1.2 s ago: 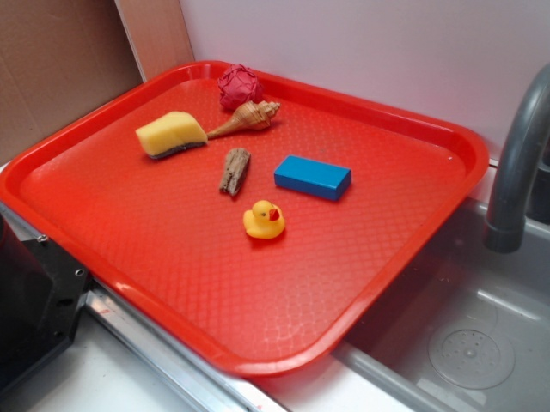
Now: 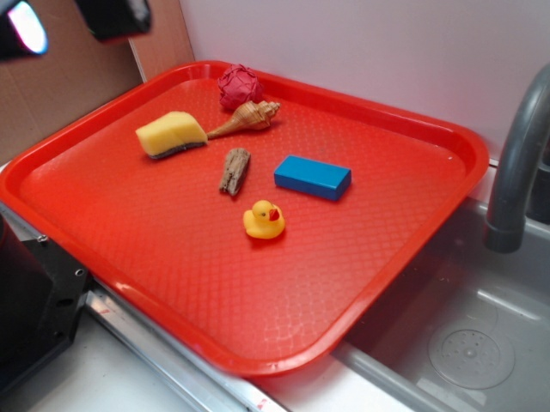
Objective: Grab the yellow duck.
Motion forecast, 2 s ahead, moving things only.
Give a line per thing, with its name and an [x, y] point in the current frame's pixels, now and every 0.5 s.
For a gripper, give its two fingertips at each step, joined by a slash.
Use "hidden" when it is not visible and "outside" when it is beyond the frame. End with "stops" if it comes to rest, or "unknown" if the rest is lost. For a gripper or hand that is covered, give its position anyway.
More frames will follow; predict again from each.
yellow rubber duck: [264, 221] [264, 221] [264, 221] [270, 223] [282, 224]
robot's right gripper: [51, 58]/[134, 40] [134, 123]/[217, 97] [201, 187]/[276, 170] [240, 232]/[310, 221] [266, 226]/[316, 219]

